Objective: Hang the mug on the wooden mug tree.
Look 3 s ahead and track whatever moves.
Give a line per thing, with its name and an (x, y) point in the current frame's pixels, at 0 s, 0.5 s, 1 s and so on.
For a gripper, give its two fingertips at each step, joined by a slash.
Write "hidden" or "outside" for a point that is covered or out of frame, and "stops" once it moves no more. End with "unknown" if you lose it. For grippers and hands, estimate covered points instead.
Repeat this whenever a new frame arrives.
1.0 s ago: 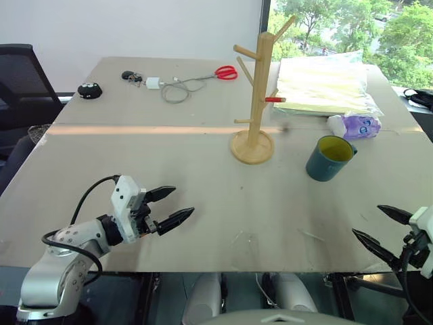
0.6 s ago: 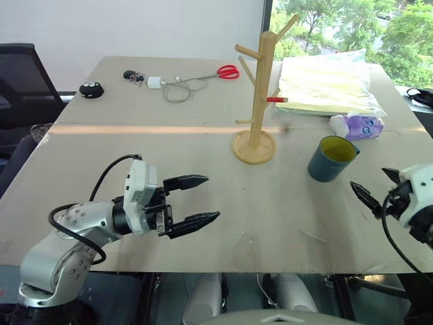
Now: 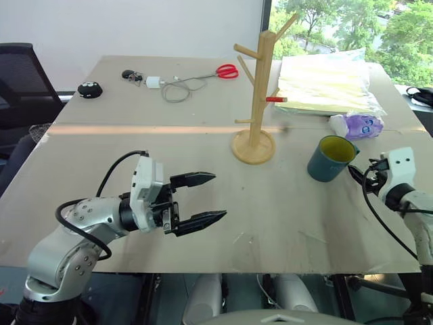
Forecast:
teal mug with yellow interior: (331, 158) (331, 158) (327, 141) (276, 123) (257, 118) (253, 129) (264, 131)
left gripper: (216, 175)/(227, 212) (213, 177)/(225, 214) (201, 162)/(218, 194) (186, 160)/(206, 188) (188, 158)/(210, 185) (186, 166)/(207, 192) (185, 174)/(206, 199)
right gripper: (347, 165)/(369, 159) (340, 161)/(350, 156) (341, 146)/(350, 140) (292, 116)/(298, 110) (272, 111)/(278, 103) (277, 134)/(291, 115) (308, 156)/(327, 131)

